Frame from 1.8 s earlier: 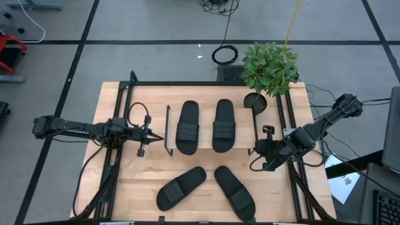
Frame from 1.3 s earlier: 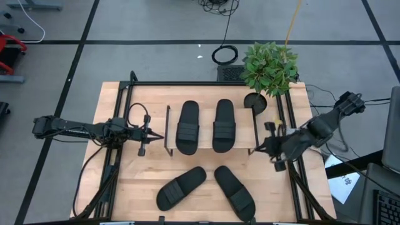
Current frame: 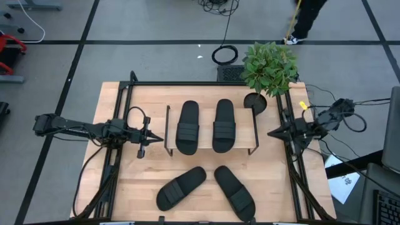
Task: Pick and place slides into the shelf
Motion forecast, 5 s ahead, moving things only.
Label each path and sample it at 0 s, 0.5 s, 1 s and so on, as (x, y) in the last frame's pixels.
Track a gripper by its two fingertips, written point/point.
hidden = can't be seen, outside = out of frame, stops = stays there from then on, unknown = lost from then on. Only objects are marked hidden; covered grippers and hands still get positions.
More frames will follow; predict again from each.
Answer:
robot's left gripper: (163, 140)/(163, 141) (163, 140)/(163, 141) (163, 141)/(163, 141) (163, 141)/(163, 141) (158, 149)/(158, 150) (156, 164)/(156, 164) (161, 186)/(161, 186) (166, 184)/(165, 188) (168, 187)/(164, 200) (172, 186)/(168, 197) (179, 180)/(176, 189)
robot's right gripper: (268, 134)/(268, 134) (262, 152)/(262, 152) (258, 155)/(258, 155) stops

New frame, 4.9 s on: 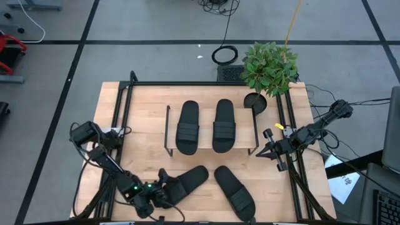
black slide sandal: (183, 187) (187, 180) (191, 173) (196, 165) (196, 160) (193, 157) (191, 155) stops
robot's left gripper: (179, 180)/(175, 190) (179, 183)/(179, 183) (184, 172)/(184, 172) (192, 163)/(192, 163) (197, 157)/(197, 157) (188, 155)/(188, 155) (188, 155)/(188, 156) (186, 153)/(189, 162) (186, 158)/(187, 168) (185, 183)/(185, 184) (192, 184)/(192, 184)

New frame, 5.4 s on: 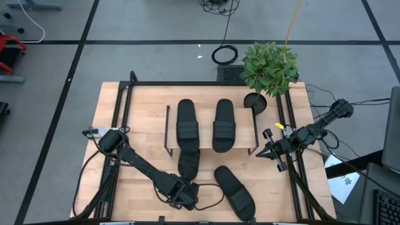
black slide sandal: (190, 156) (191, 152) (191, 148) stops
robot's left gripper: (187, 184)/(187, 184) (188, 177)/(188, 177) (191, 172)/(191, 172) (187, 180)/(187, 180) (189, 181)/(189, 181) (171, 144)/(171, 144) (160, 133)/(160, 133) (160, 134)/(160, 135) stops
robot's right gripper: (256, 156)/(256, 156) (256, 156)/(256, 156) (256, 156)/(256, 156) (256, 156)/(256, 156) (255, 157)/(255, 157) (256, 157)/(256, 157) (259, 157)/(259, 157) (260, 159)/(260, 159) (260, 170)/(259, 169) (256, 177)/(256, 168) (267, 189)/(271, 178)

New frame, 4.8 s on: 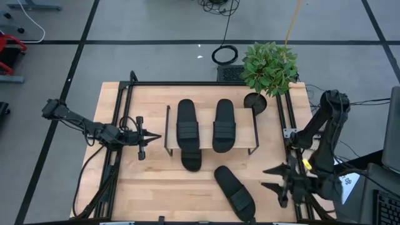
black slide sandal: (235, 194) (235, 194) (235, 194) (235, 194) (235, 194) (235, 194) (234, 192) (230, 184) (225, 175) (223, 167) (224, 161)
robot's right gripper: (262, 183)/(264, 172) (261, 193)/(265, 182) (255, 197)/(259, 187) (257, 211)/(258, 199) (253, 214)/(249, 199) (248, 208)/(244, 195) (240, 199)/(239, 188) (234, 194)/(233, 190) (230, 181)/(230, 181) (224, 167)/(224, 167) (227, 158)/(227, 158)

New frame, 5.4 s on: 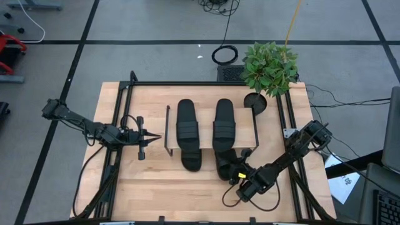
robot's left gripper: (162, 136)/(162, 137) (162, 136)/(162, 137) (162, 136)/(162, 137) (162, 136)/(162, 137) (162, 137)/(162, 138) (162, 137)/(162, 138) (162, 137)/(162, 138) (162, 137)/(162, 138) (162, 136)/(162, 137) (161, 138)/(161, 139) (157, 121)/(158, 122)
robot's right gripper: (227, 157)/(227, 157) (226, 167)/(227, 162) (227, 173)/(228, 163) (229, 179)/(229, 172) (231, 187)/(231, 187) (229, 183)/(229, 183) (226, 176)/(226, 176) (225, 181)/(225, 181) (234, 175)/(234, 175) (244, 155)/(244, 155) (254, 129)/(254, 129)

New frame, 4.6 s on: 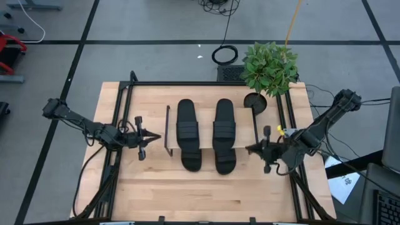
robot's left gripper: (161, 136)/(161, 138) (157, 121)/(158, 122) (154, 116)/(155, 117) (155, 117)/(155, 118) (155, 118)/(156, 119) (155, 119)/(156, 120) (156, 121)/(157, 122) (161, 131)/(161, 132) (163, 140)/(163, 141) (164, 142)/(164, 143) (164, 144)/(164, 145)
robot's right gripper: (246, 148)/(246, 148) (257, 127)/(257, 127) (263, 128)/(263, 128) (257, 136)/(257, 136) (254, 140)/(254, 140) (253, 144)/(253, 144) stops

